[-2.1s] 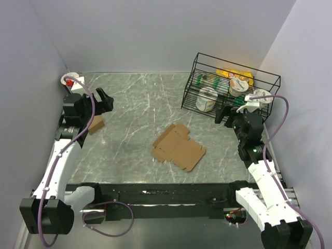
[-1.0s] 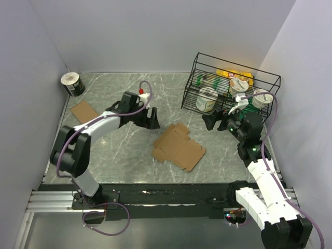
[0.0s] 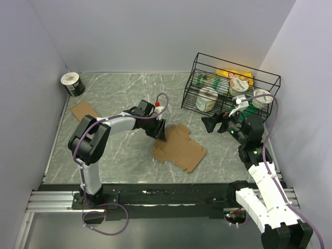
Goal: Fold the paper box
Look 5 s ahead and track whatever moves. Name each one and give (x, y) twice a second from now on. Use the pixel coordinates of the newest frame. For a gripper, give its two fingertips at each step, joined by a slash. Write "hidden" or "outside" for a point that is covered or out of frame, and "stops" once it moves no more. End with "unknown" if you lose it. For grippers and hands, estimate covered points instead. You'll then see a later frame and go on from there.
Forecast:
brown cardboard box blank: (179, 148) (179, 149) (173, 149) (170, 159) (171, 164) (171, 165) (171, 165) (172, 162) (172, 155) (173, 149) (172, 145)
robot's left gripper: (161, 139)/(165, 140) (163, 139)/(163, 139) (159, 139)/(159, 139) (157, 145)/(157, 145) (158, 149)/(158, 149) (158, 148)/(158, 148) (149, 127)/(156, 140) (134, 115)/(142, 123) (142, 127)/(148, 132) (151, 136)/(152, 137) (153, 136)/(153, 136)
robot's right gripper: (203, 117)/(217, 113) (201, 120)/(215, 115) (190, 129)/(198, 118) (182, 136)/(187, 121) (172, 144)/(174, 129) (170, 141)/(170, 139) (171, 144)/(171, 144) (183, 132)/(183, 132) (182, 129)/(182, 129) (182, 129)/(182, 129) (184, 127)/(191, 120)

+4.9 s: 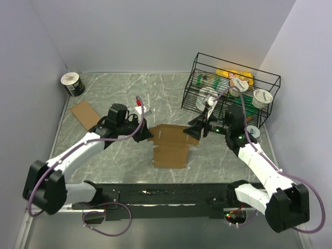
brown cardboard box blank: (172, 144) (172, 151) (172, 152) (172, 153) (171, 154) (170, 154) (170, 154) (170, 155) (171, 156) (171, 156) (172, 153)
robot's left gripper: (153, 136)/(153, 136) (154, 140)/(154, 140) (153, 142)/(153, 142) (153, 142)/(153, 142) (152, 140)/(154, 142) (143, 127)/(153, 138) (155, 123)/(158, 128) (160, 126)/(162, 129) (162, 132)/(164, 134) (165, 135)/(167, 137) (154, 133)/(166, 140)
robot's right gripper: (183, 130)/(188, 123) (182, 131)/(187, 122) (179, 137)/(183, 127) (177, 138)/(181, 129) (176, 137)/(176, 136) (176, 136)/(176, 136) (176, 137)/(176, 137) (176, 137)/(176, 137) (176, 138)/(176, 138) (177, 139)/(177, 139) (179, 136)/(179, 136)

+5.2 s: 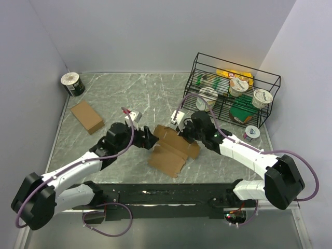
brown cardboard box blank: (173, 150) (173, 150) (173, 151) (174, 152) (175, 153) (177, 153) (179, 154) (176, 156) (173, 157) (171, 150) (171, 149)
robot's left gripper: (146, 133)/(158, 138) (151, 143)/(157, 144) (157, 140)/(160, 141) (159, 142)/(163, 143) (159, 143)/(163, 144) (165, 146)/(165, 146) (167, 146)/(168, 146) (166, 147)/(166, 147) (165, 147)/(166, 147) (150, 136)/(160, 138) (135, 120)/(145, 119)

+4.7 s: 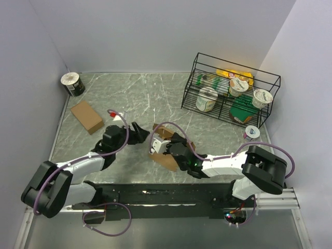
robot's left gripper: (138, 132)/(149, 132) (144, 116)/(152, 116) (155, 126)/(162, 128) (156, 132)/(163, 134) (156, 135)/(162, 137) (148, 129)/(156, 130) (144, 133)/(151, 134) (139, 139)/(146, 140) (138, 138)/(145, 138) stops
robot's right gripper: (175, 133)/(175, 133) (175, 134)/(175, 134) (175, 134)/(175, 134) (176, 136)/(176, 136) (176, 137)/(176, 137) (173, 133)/(173, 133) (170, 133)/(170, 133) (166, 138)/(166, 138) (165, 143)/(165, 143) (164, 145)/(164, 145) (169, 140)/(169, 140)

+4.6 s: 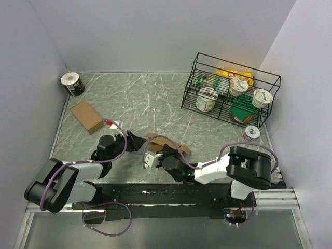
brown cardboard box blank: (167, 148) (170, 147) (173, 145) (172, 143) (171, 142) (171, 142) (169, 147) (167, 151) stops
robot's left gripper: (138, 138)/(145, 139) (136, 136)/(146, 138) (139, 137)/(146, 139) (155, 148)/(160, 150) (137, 115)/(146, 115) (149, 119)/(156, 120) (152, 124)/(159, 127) (154, 131)/(159, 133) (156, 134)/(160, 136) (159, 134)/(162, 136) (159, 134)/(162, 136)
robot's right gripper: (165, 144)/(165, 144) (170, 139)/(170, 139) (173, 136)/(173, 136) (172, 132)/(172, 132) (172, 131)/(172, 131) (172, 131)/(172, 131) (175, 129)/(175, 129) (176, 133)/(176, 133) stops

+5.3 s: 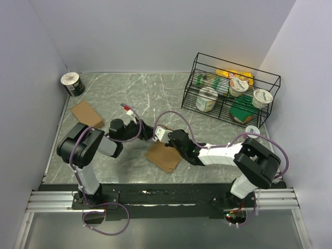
robot's left gripper: (153, 128)/(159, 131) (142, 121)/(150, 122) (149, 129)/(153, 130) (155, 131)/(159, 134) (158, 131)/(161, 134) (159, 131)/(162, 134) (155, 137)/(158, 139) (152, 147)/(155, 148) (156, 151)/(158, 152) (156, 151)/(158, 152) (149, 145)/(153, 148)
robot's right gripper: (176, 133)/(176, 133) (175, 133)/(175, 133) (175, 133)/(175, 133) (175, 133)/(175, 133) (175, 133)/(175, 133) (174, 134)/(174, 134) (172, 135)/(172, 135) (170, 136)/(170, 136) (167, 140)/(167, 140) (166, 144)/(166, 144) (166, 143)/(166, 143)

